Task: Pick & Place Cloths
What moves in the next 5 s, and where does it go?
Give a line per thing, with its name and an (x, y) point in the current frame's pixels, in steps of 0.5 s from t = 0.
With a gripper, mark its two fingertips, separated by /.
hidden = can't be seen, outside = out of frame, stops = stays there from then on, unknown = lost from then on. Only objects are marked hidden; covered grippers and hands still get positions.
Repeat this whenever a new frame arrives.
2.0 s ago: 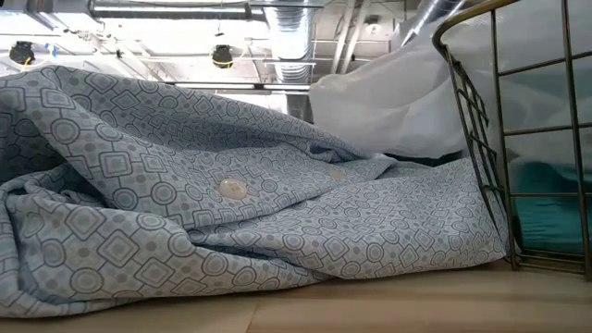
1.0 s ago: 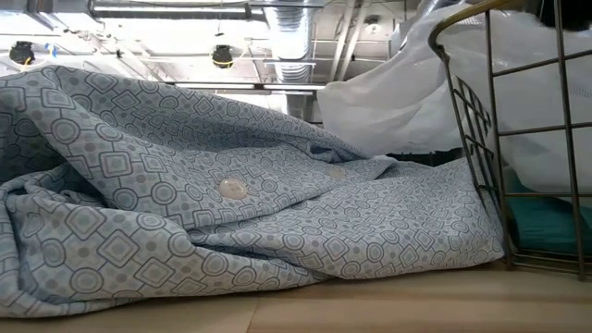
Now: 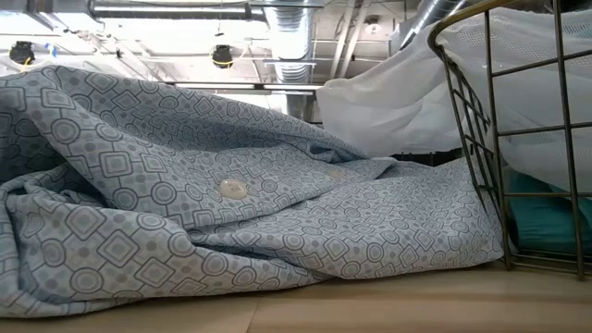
white mesh laundry bag: (485, 100) (485, 100) (485, 100) (485, 100) (488, 101) (491, 104) (488, 104) (488, 104) (488, 104) (488, 104) (500, 111)
robot's left gripper: outside outside outside outside outside outside outside outside (330, 12)/outside (372, 97)/(363, 81) (380, 131)/(383, 128)
robot's right gripper: outside outside outside outside outside outside outside outside/(579, 8) outside/(569, 4) outside/(569, 18) outside/(560, 10)

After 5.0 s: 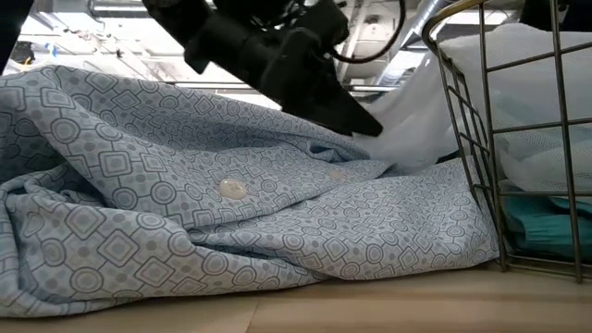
white mesh laundry bag: (500, 111) (504, 81) (520, 90) (532, 98) (532, 103) (532, 106) stops
teal-trimmed garment: hidden (427, 144) (426, 147) (426, 149) (426, 149) (426, 149) (426, 149) (426, 149) (426, 141) (434, 82) (495, 30)
robot's left gripper: (380, 131)/(383, 128) outside outside outside outside outside outside outside outside outside outside
robot's right gripper: outside/(560, 10) outside outside outside outside outside/(518, 20) (453, 86)/(458, 110) (443, 125)/(444, 142) (459, 164)/(457, 169) (454, 71)/(454, 71) (508, 37)/(508, 37)

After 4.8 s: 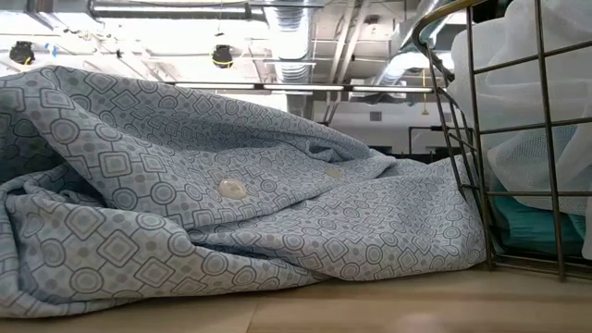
white mesh laundry bag: (532, 106) (536, 111) (553, 131) (552, 130) (551, 128) (552, 138) (555, 163) (556, 176) (554, 162) (553, 157) (553, 157)
teal-trimmed garment: (495, 30) hidden hidden hidden hidden (495, 79) hidden hidden (542, 116) stops
robot's left gripper: outside outside outside outside outside outside outside outside outside outside (324, 92)/(329, 74)
robot's right gripper: (484, 3)/(484, 3) outside outside outside outside (558, 5)/(543, 36) (534, 152)/(533, 153) outside (583, 88)/(583, 88) outside outside

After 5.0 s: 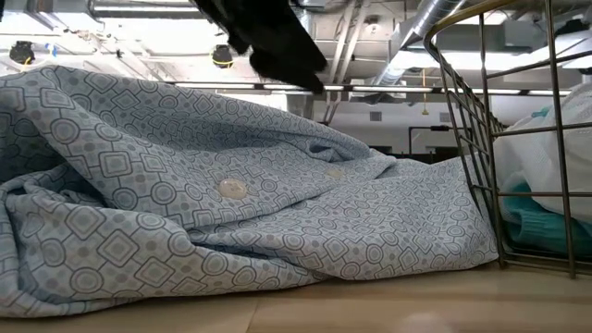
light blue patterned shirt: (217, 196) (217, 196) (217, 200) (214, 202) (282, 155) (183, 76) (86, 45) (77, 45) (99, 50) (128, 73) (150, 94)
robot's left gripper: (324, 92)/(329, 74) (338, 114)/(362, 99) (341, 180)/(373, 183) (339, 225)/(341, 225) (336, 33)/(336, 33) outside outside outside outside outside (200, 1)/(200, 1)

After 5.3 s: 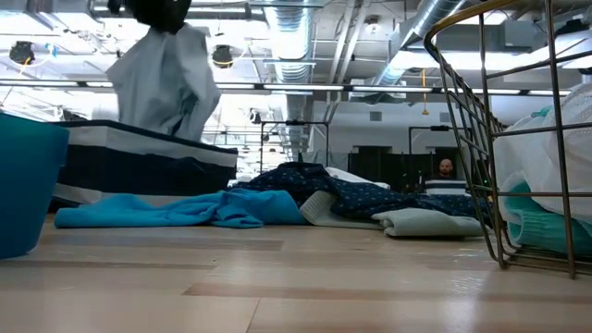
light blue patterned shirt: (162, 106) (156, 131) (149, 150) (143, 156) stops
bright blue cloth: (187, 210) (187, 210) (187, 210) (187, 210) (187, 210) (187, 210) (187, 210) (187, 210) (187, 210) (188, 209) (209, 154)
robot's left gripper: (178, 28)/(179, 28) (171, 89)/(171, 89) (137, 143)/(137, 143) (127, 167)/(128, 167) (131, 161)/(152, 160) (144, 116)/(167, 113) (204, 58)/(212, 37) (218, 81)/(221, 64) (232, 166)/(236, 164) (223, 220)/(226, 228) (241, 122)/(241, 121)

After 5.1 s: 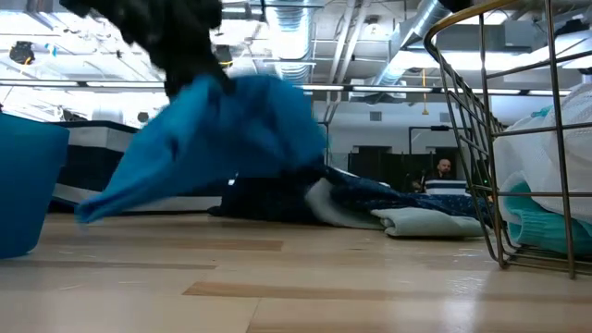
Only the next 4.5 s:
bright blue cloth: (215, 141) (215, 65) (211, 58) (208, 51) (220, 51) (302, 36) (436, 35) (536, 59) (569, 95) (566, 104)
robot's left gripper: (240, 90)/(241, 89) (232, 21)/(232, 20) (241, 5)/(241, 4) outside outside (240, 10)/outside (241, 9)/outside (241, 8)/outside (241, 10)/outside (241, 15)/outside
robot's right gripper: outside outside outside outside/(242, 16) (236, 39)/(237, 40) outside outside outside outside outside

